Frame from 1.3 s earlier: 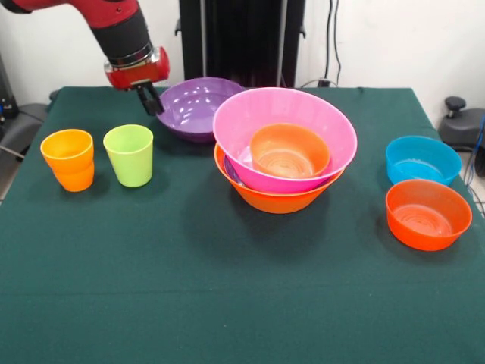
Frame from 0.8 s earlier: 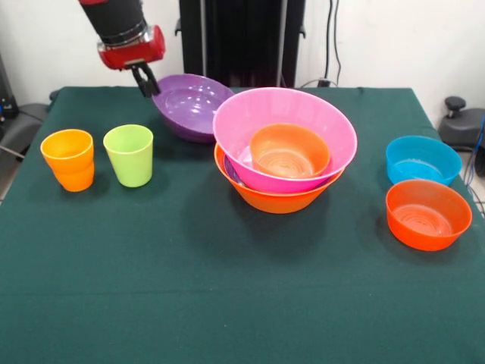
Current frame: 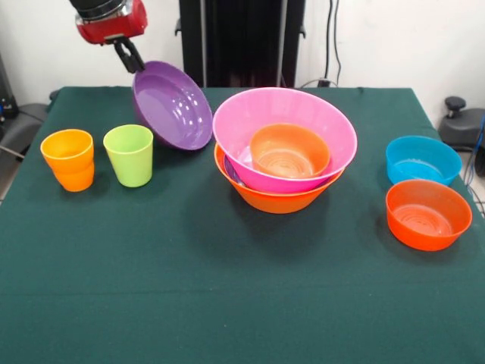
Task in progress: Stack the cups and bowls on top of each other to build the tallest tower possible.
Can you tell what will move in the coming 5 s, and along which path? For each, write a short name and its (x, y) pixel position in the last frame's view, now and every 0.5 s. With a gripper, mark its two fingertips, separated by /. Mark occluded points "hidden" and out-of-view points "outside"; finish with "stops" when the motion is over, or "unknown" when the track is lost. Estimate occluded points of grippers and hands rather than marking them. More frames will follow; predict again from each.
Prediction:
purple bowl: (172, 105) (153, 102) (107, 112) (119, 100) (130, 110) stops
green cup: (130, 155) (127, 155) (114, 194) (105, 201) (99, 201) stops
gripper: (140, 71)/(140, 71) (133, 54)/(133, 54) (120, 23)/(120, 23) (120, 9)/(120, 9) (130, 43)/(130, 43) (133, 99)/(133, 99) (145, 104)/(135, 106) (145, 101)/(122, 104) (112, 73)/(88, 74) (91, 63)/(65, 62) (95, 88)/(72, 88)

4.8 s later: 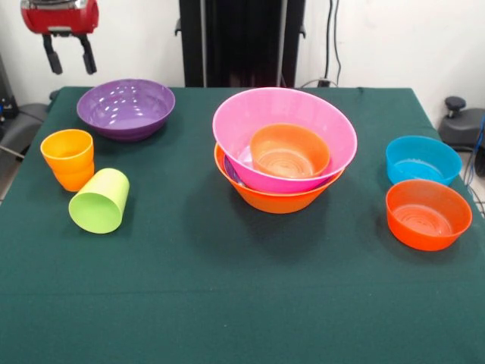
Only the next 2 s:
gripper: (91, 75)/(67, 75) (102, 102)/(79, 103) (103, 107)/(83, 108) stops

